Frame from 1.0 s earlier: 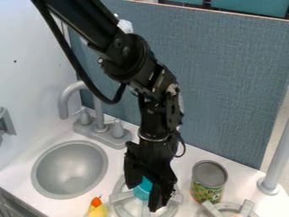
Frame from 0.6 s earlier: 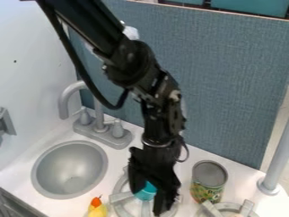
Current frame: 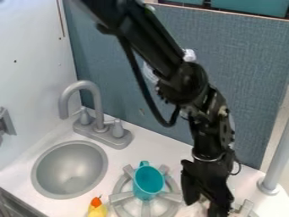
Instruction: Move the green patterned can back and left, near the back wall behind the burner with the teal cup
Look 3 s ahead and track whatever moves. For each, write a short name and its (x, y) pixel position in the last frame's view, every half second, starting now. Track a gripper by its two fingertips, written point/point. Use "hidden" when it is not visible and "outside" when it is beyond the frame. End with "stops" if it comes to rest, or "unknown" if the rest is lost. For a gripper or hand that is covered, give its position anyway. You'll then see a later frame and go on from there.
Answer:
green patterned can: (209, 183) (209, 183) (207, 181) (202, 174) (189, 162) (184, 158) (184, 158)
black robot gripper: (189, 203)/(214, 215) (216, 205)/(243, 215) (220, 202)/(247, 214) (213, 191)/(239, 205) (195, 176)/(220, 190) (182, 169)/(208, 184) (180, 169)/(206, 183)

